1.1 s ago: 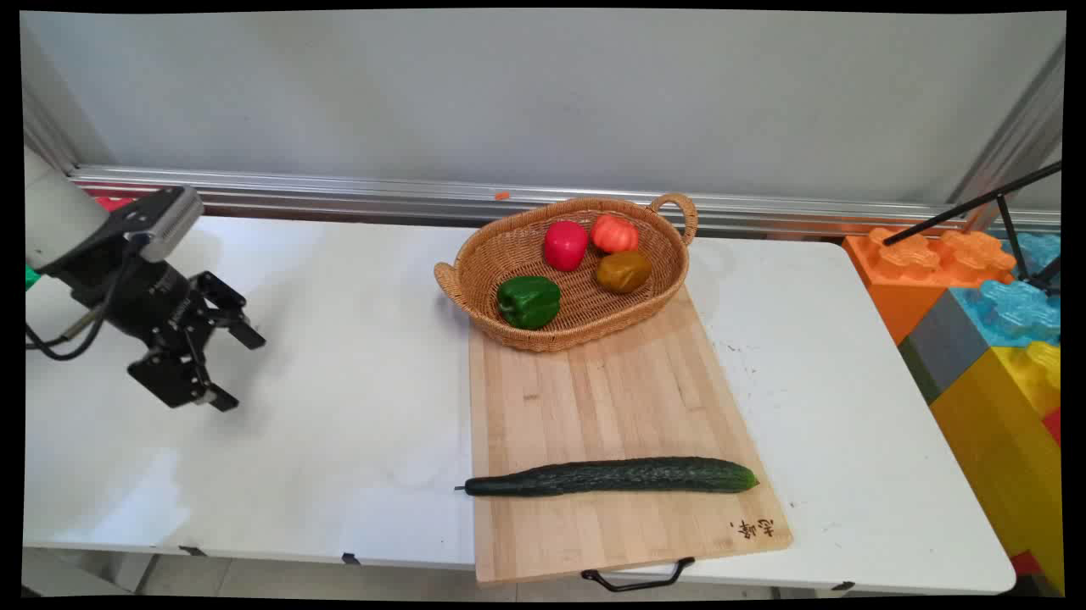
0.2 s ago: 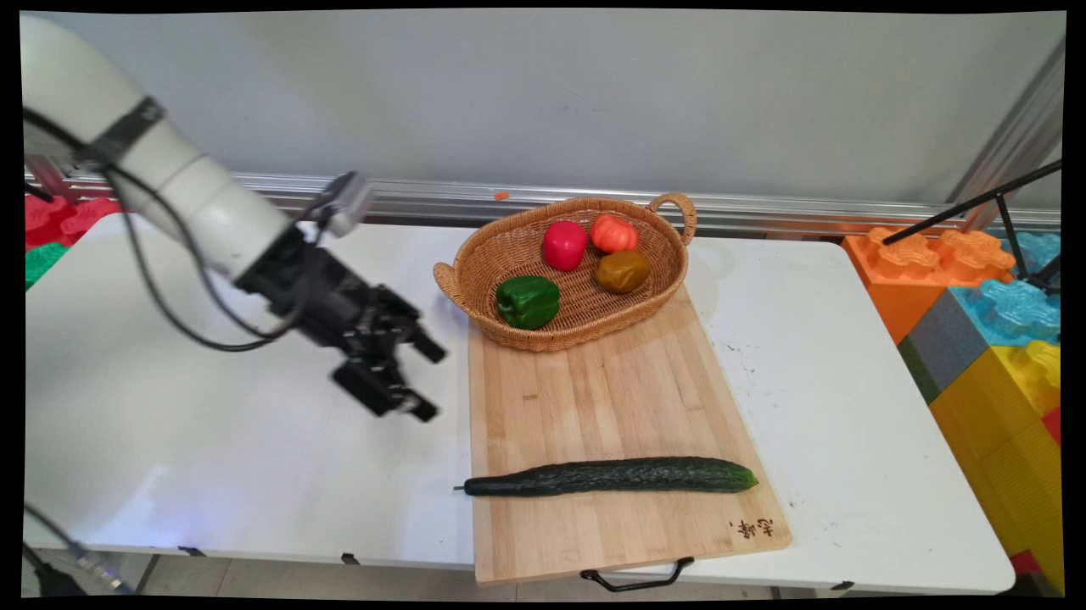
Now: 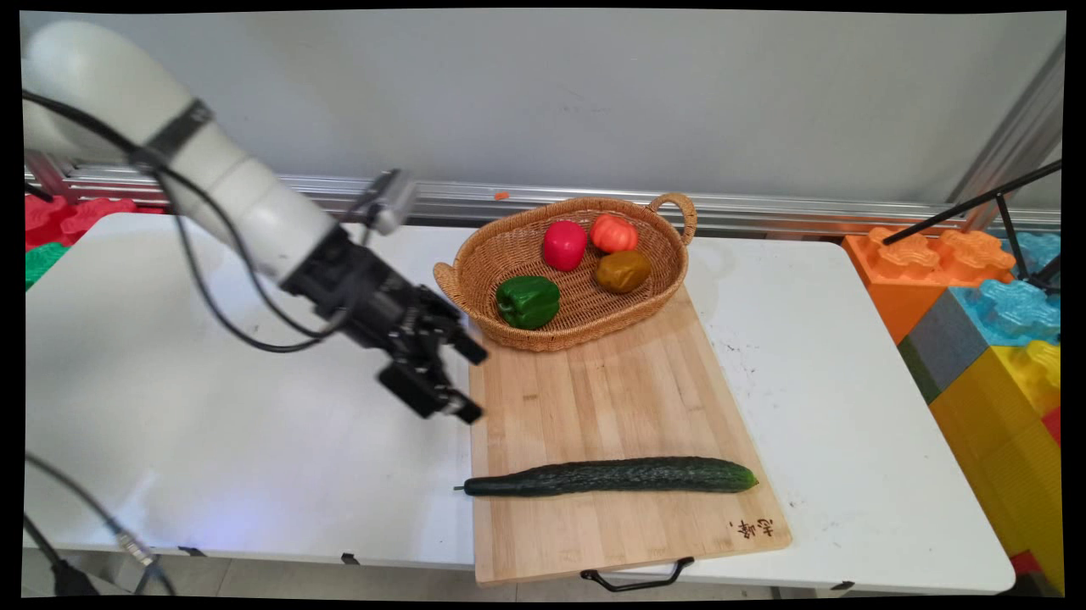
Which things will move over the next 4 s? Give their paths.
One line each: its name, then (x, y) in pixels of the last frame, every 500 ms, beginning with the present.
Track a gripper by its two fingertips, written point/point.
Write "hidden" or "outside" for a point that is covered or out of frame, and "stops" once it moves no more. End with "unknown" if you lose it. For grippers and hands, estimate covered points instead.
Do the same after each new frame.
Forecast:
long green cucumber: (611, 476) (611, 476) (611, 476) (611, 476) (612, 474) (615, 463) (631, 413) (628, 301) (605, 249)
black robot gripper: (482, 358)/(475, 415) (555, 392)/(554, 456) (588, 422)/(589, 488) (603, 432)/(606, 495) (612, 452)/(613, 488) (617, 448)/(619, 475) (634, 400)/(637, 425) (627, 288)/(631, 312) (607, 237)/(610, 258)

